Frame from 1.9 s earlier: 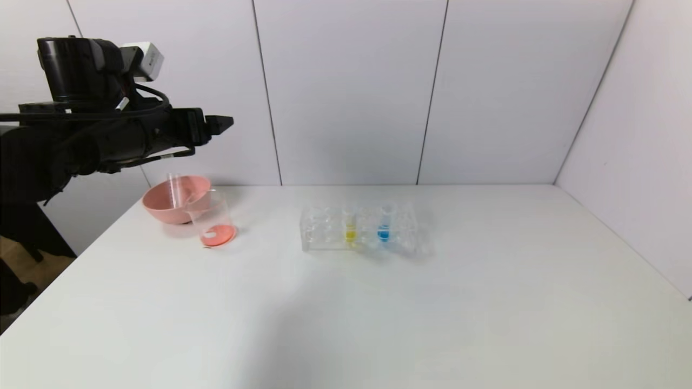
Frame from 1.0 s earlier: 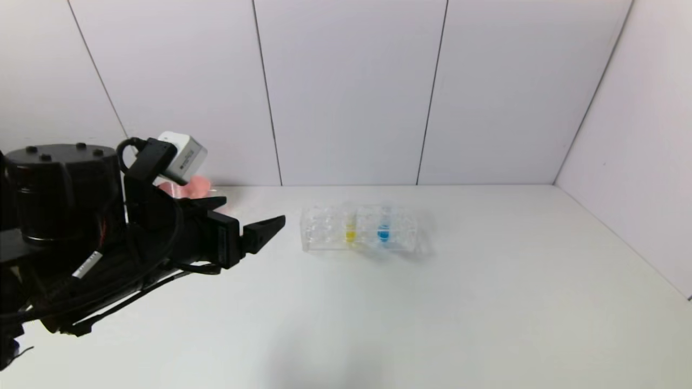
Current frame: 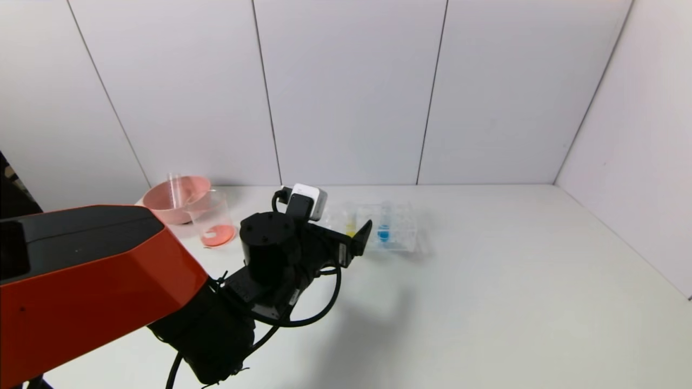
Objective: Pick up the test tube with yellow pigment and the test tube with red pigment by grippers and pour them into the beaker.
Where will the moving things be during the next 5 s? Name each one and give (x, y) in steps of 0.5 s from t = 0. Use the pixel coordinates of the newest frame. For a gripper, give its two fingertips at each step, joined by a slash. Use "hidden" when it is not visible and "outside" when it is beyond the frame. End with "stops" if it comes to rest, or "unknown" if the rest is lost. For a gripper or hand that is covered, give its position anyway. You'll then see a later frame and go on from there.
test tube with yellow pigment: (350, 225) (350, 225) (350, 225) (350, 225) (350, 225) (349, 224) (349, 218) (350, 211) (353, 202) (343, 190) (305, 172)
robot's left gripper: (320, 210)/(367, 223) (325, 205)/(370, 215) (324, 205)/(368, 213) (325, 204)/(366, 211) (340, 208)/(352, 210) (341, 208)/(351, 210) (344, 203)/(354, 206) (348, 196)/(359, 198) (352, 188)/(363, 191) (353, 177)/(364, 180) (341, 161)/(352, 164)

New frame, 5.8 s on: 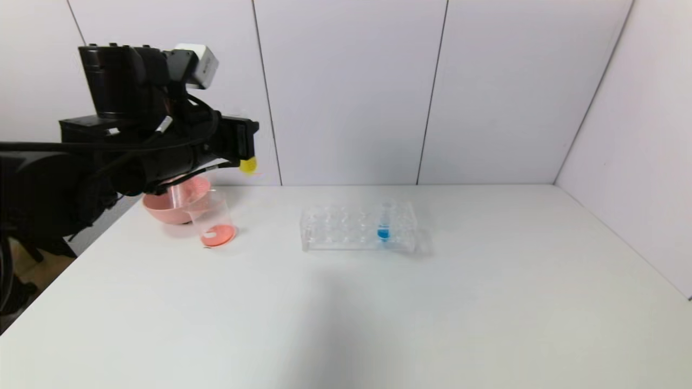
test tube with yellow pigment: (244, 145) (208, 152) (172, 160) (139, 167) (146, 169) (156, 167) (161, 168) (153, 167) (140, 171) (133, 178) (137, 181)
robot's left gripper: (240, 123)/(252, 125) (179, 117)/(192, 117) (132, 127)/(144, 127) (133, 150)/(144, 150) (141, 151)/(151, 151) (146, 153)/(157, 154) (165, 151)/(173, 152) (155, 154)/(162, 158) (151, 156)/(156, 163) (142, 163)/(146, 170) (147, 169)/(149, 178)

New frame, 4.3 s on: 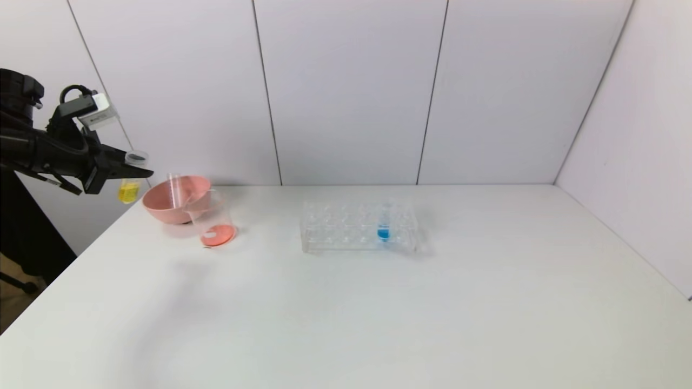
test tube with yellow pigment: (133, 177) (135, 180) (140, 184) (146, 186) (149, 182) (154, 179) (150, 179) stops
robot's left gripper: (142, 163)/(147, 171) (145, 167)/(147, 176) (155, 173)/(156, 182) (157, 177)/(159, 186) (165, 173)/(165, 183) (169, 170)/(169, 180) (164, 171)/(164, 181) (164, 175)/(164, 185) (165, 177)/(165, 187) stops

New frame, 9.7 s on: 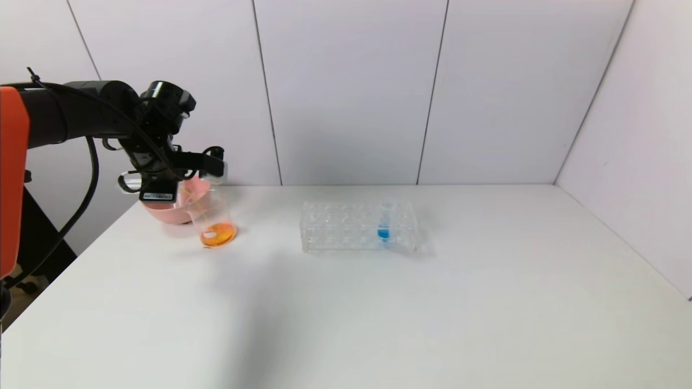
test tube with yellow pigment: (156, 186) (156, 186) (160, 180) (159, 165) (156, 129) (162, 113) (169, 144) (174, 159) (178, 173) (180, 177) (181, 188)
robot's left gripper: (170, 183)/(169, 193) (170, 182)/(169, 192) (173, 175)/(173, 185) (175, 159)/(180, 168) (153, 112)/(166, 116) (152, 101)/(165, 101) (163, 125)/(174, 125) (167, 147)/(177, 146) (174, 159)/(184, 158) stops

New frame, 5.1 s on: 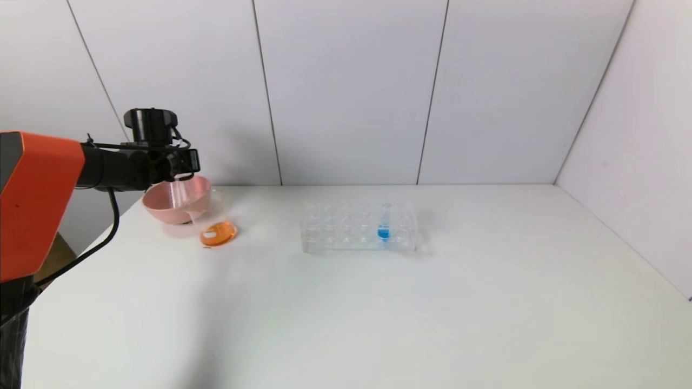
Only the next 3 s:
robot's left gripper: (170, 161)/(188, 159) (155, 158)/(199, 154) (129, 109)/(182, 111) (38, 19)/(119, 36) outside outside/(8, 366) outside

